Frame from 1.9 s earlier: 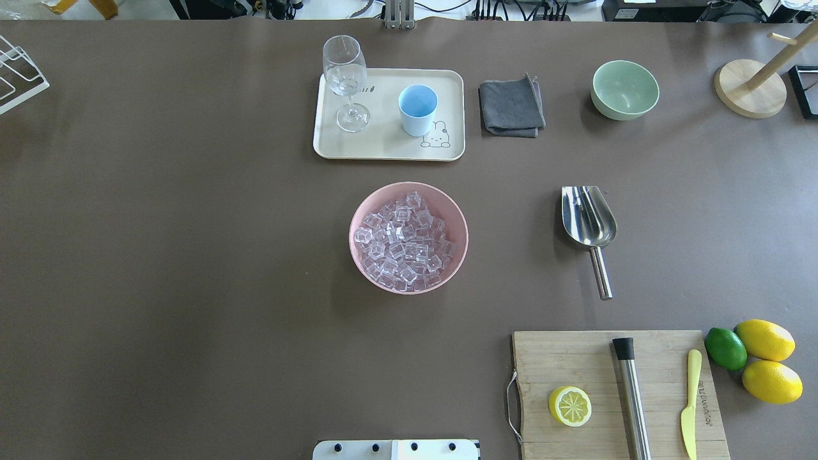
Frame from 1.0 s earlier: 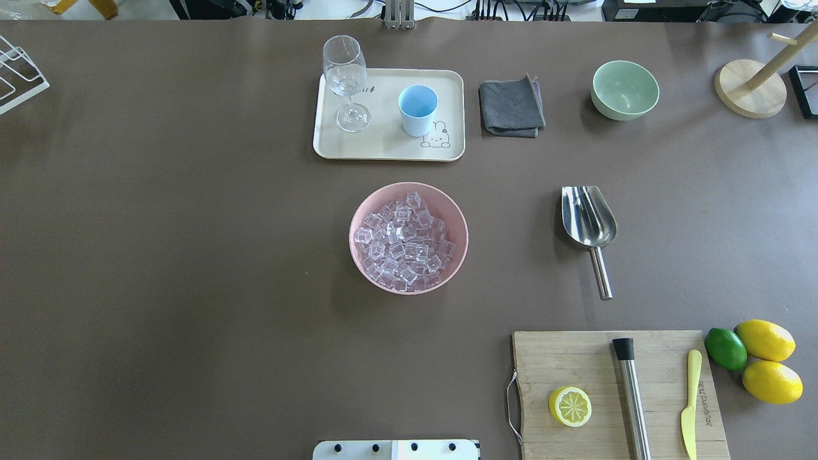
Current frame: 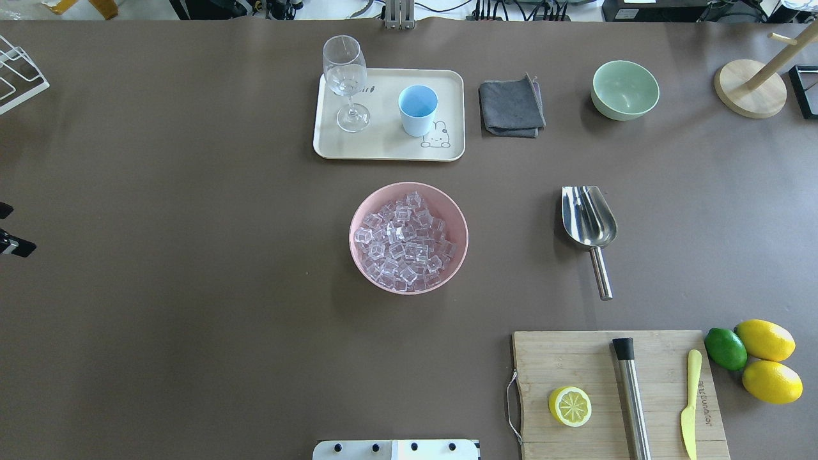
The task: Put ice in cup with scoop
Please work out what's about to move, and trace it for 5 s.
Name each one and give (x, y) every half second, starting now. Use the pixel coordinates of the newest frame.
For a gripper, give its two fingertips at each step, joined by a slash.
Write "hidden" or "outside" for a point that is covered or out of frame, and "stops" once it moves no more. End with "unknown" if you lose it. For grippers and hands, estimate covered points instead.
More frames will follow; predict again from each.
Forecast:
robot's left gripper: (12, 217)/(32, 250) (86, 237)/(90, 279) (138, 249)/(136, 293) (160, 260)/(158, 306) (188, 267)/(188, 315) (230, 267)/(228, 316) (248, 273)/(245, 320) (277, 276)/(278, 325) (293, 288)/(293, 338) (294, 280)/(295, 330) (303, 262)/(307, 310)
robot's right gripper: outside outside (722, 222)/(776, 223) (635, 258)/(688, 257) (600, 281)/(650, 277) (589, 285)/(637, 280) (582, 285)/(627, 280) (581, 285)/(625, 280) (582, 286)/(621, 282) (594, 287)/(606, 286) (594, 287)/(605, 286)

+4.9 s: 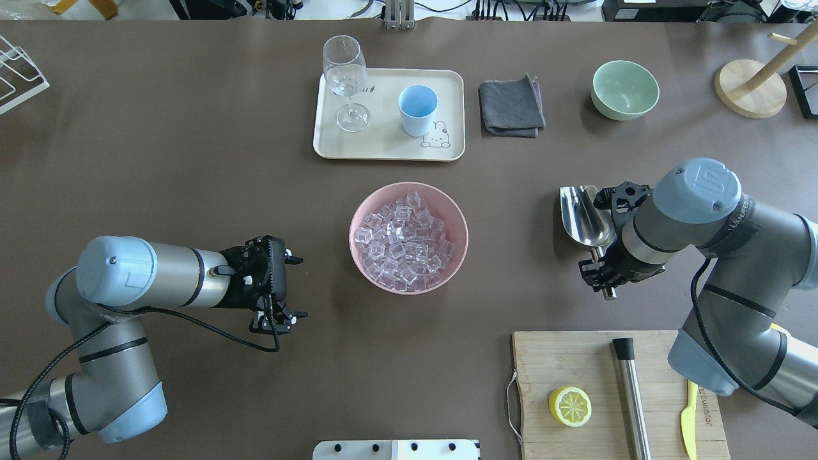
metal scoop: (591, 231) (607, 196) (623, 161) (624, 147) (626, 179) (634, 189) (590, 211) (535, 236) (498, 251) (491, 250) (484, 248)
robot's left gripper: (299, 264)/(302, 312) (315, 256)/(319, 304) (318, 254)/(322, 301) (322, 253)/(326, 300) (326, 243)/(332, 290) (326, 238)/(333, 285) (330, 239)/(336, 286) stops
robot's right gripper: (594, 287)/(605, 286) (594, 281)/(605, 280) (627, 229)/(639, 227) (657, 203)/(667, 197) (675, 226)/(681, 218) (709, 234)/(715, 224) (662, 244)/(666, 232) (596, 276)/(600, 263) (571, 277)/(577, 264) (550, 269)/(556, 258) (544, 284)/(550, 272)

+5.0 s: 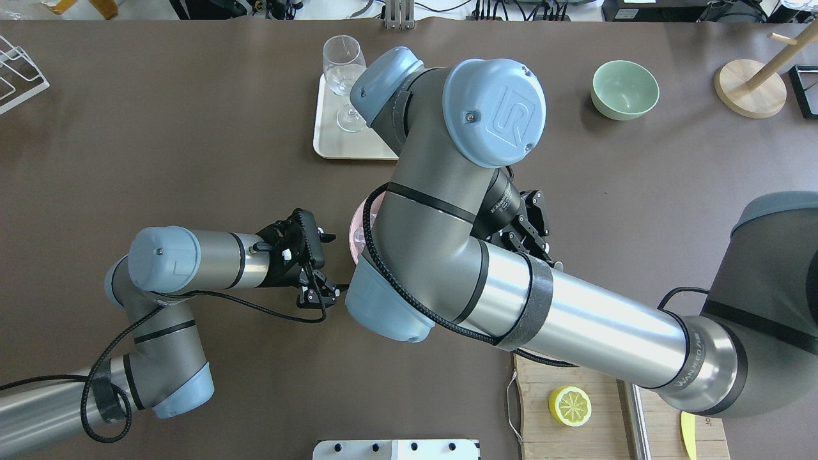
metal scoop: (483, 248) (476, 248) (462, 249) (447, 249) (438, 249) (427, 250) (419, 252) (413, 255) (408, 258) (402, 259) (397, 260)
pink bowl of ice: (409, 238) (409, 238) hidden hidden (408, 238) (406, 238) (405, 238) (405, 239) (403, 242) (398, 243) (394, 244)
clear ice cube: (373, 221) hidden hidden hidden hidden (317, 176) (312, 173) stops
clear ice cube: hidden hidden hidden hidden hidden (359, 215) (356, 204) (341, 192) (323, 181) stops
clear ice cube: hidden hidden hidden hidden hidden (373, 208) (375, 201) (364, 198) (350, 198) stops
clear ice cube: hidden hidden hidden hidden hidden (371, 243) (369, 240) (361, 240) (352, 242) (348, 246) (346, 250)
clear ice cube: hidden hidden hidden hidden hidden hidden (367, 259) (365, 257) (361, 253) (354, 258) (349, 263)
small heap of clear ice cubes: hidden hidden hidden hidden hidden (382, 235) (378, 234) (376, 237) (374, 241) (372, 248) (371, 255)
robot's right gripper: (543, 285)/(549, 272) (534, 286)/(540, 274) (521, 288)/(527, 276) (507, 287)/(513, 275) (496, 287)/(502, 276) (489, 285)/(494, 274) (490, 281)/(494, 270) (488, 278)/(491, 267) (479, 275)/(481, 264) (472, 277)/(474, 266) (471, 278)/(472, 267)

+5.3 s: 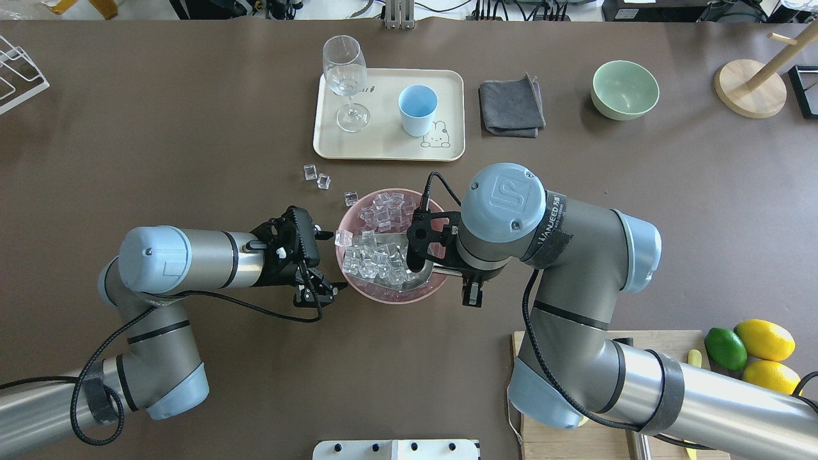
metal scoop: (396, 262) (396, 264) (400, 256) (413, 240) (426, 226) (465, 192) (488, 170) (486, 149) (485, 129) (473, 119) (447, 114)
clear ice cube: (344, 238) (335, 244) (313, 265) (288, 286) (268, 303) stops
clear ice cube: (349, 254) (345, 255) (339, 252) (324, 270) (312, 287) stops
clear ice cube: (349, 266) (343, 271) (338, 291) (332, 318) (313, 331) stops
small heap of clear ice cubes: (374, 261) (373, 262) (381, 254) (393, 238) (407, 224) (448, 185) (472, 162) (473, 141) (474, 120) (466, 109) (438, 103)
robot's left gripper: (328, 240)/(340, 285) (326, 237)/(339, 281) (323, 232)/(335, 277) (315, 232)/(327, 277) (309, 233)/(321, 279) (291, 237)/(303, 284) (261, 238)/(274, 286) (181, 231)/(197, 278) (74, 231)/(93, 274) outside/(23, 260) outside
robot's right gripper: (468, 282)/(469, 271) (461, 293)/(462, 281) (465, 277)/(466, 266) (472, 263)/(474, 252) (489, 255)/(490, 243) (525, 231)/(529, 221) (542, 217)/(549, 208) (542, 202)/(550, 195) (521, 183)/(530, 177) (501, 174)/(512, 169) (471, 166)/(483, 162)

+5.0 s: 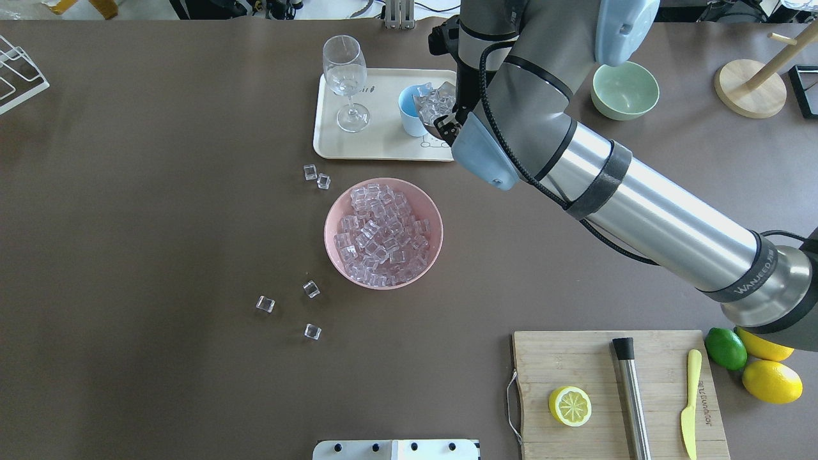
metal scoop: (445, 114) (440, 117) (435, 120) (430, 121) (427, 121) (430, 119) (433, 117) (436, 115) (445, 120) (507, 149) (563, 178)
small heap of clear ice cubes: (436, 102) (432, 106) (427, 110) (419, 108) (416, 106) stops
robot's right gripper: (469, 165)/(481, 162) (461, 166)/(473, 163) (459, 167)/(471, 164) (451, 166)/(463, 163) (452, 162)/(465, 159) (456, 157)/(468, 154) (456, 151)/(469, 149) (457, 151)/(470, 149) (465, 155)/(477, 153) (543, 203)/(555, 200) (618, 244)/(631, 241)

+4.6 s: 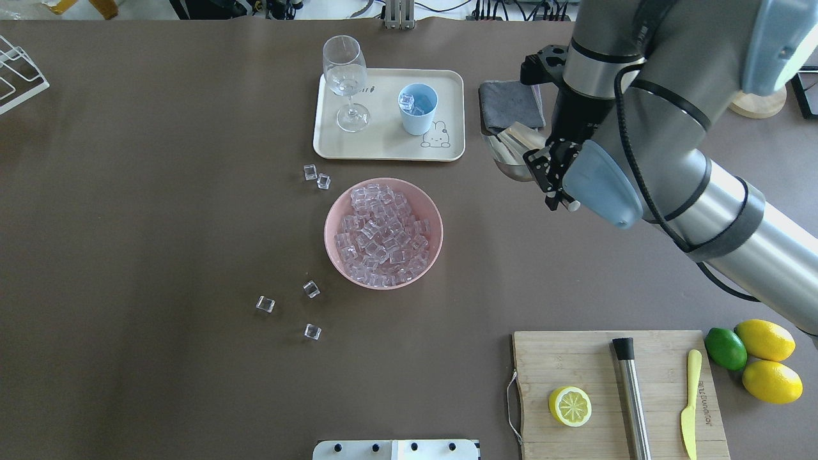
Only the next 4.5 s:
metal scoop: (525, 157) (578, 183) (631, 200) (644, 204) (656, 209) (628, 224) (621, 230) (612, 238) (610, 240) (606, 243)
robot's right gripper: (566, 217)/(578, 214) (631, 249)/(644, 246) (665, 256)/(677, 253) (682, 263)/(695, 262) (663, 266)/(675, 266) (630, 281)/(641, 281) (615, 292)/(625, 291) (612, 295)/(622, 295) (609, 298)/(620, 297) (595, 302)/(633, 300)

